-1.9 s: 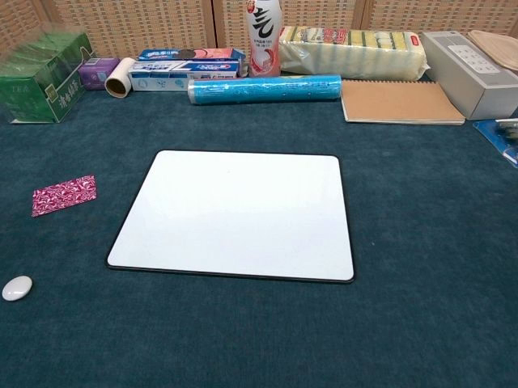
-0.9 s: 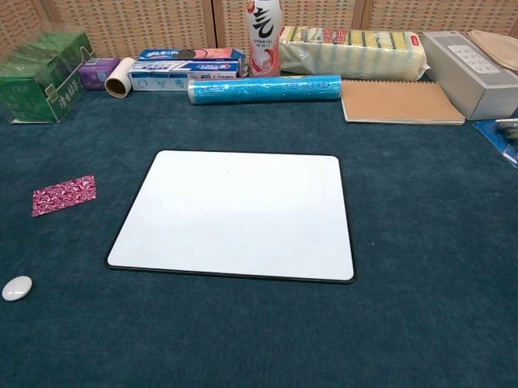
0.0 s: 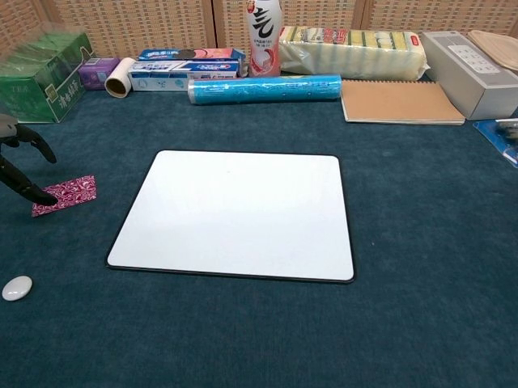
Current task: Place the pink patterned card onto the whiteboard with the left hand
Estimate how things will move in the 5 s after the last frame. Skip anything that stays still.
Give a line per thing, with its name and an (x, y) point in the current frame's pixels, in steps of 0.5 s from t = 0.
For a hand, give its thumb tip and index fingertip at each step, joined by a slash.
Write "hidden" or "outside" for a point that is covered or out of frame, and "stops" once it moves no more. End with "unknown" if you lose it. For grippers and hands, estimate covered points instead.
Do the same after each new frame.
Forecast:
pink patterned card: (65, 196) (65, 196) (65, 196) (64, 196) (61, 195) (62, 186) (98, 168) (155, 165) (193, 190) (194, 201) (194, 201)
left robot hand: (55, 201)/(54, 161) (65, 206)/(61, 170) (69, 208)/(64, 178) (69, 208)/(62, 181) (65, 206)/(58, 181) (65, 197)/(59, 172) (97, 181)/(96, 154) (154, 179)/(155, 150) (189, 199)/(196, 143) (165, 185)/(189, 99) (60, 227)/(96, 146)

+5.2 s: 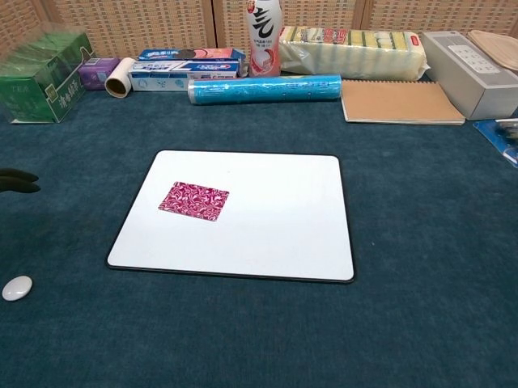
white round magnet: (17, 288) (17, 288) (17, 288) (17, 288) (15, 285) (41, 241) (110, 183) (171, 184) (177, 185) (178, 191) (179, 194)
left robot hand: (0, 263)/(38, 189) (0, 295)/(33, 231) (1, 306)/(40, 258) (6, 308)/(32, 271) (8, 302)/(23, 272) (37, 255)/(45, 227) (108, 193)/(112, 170) (172, 193)/(171, 173) (180, 194)/(177, 175) (175, 194)/(175, 165) (152, 168)/(174, 91)

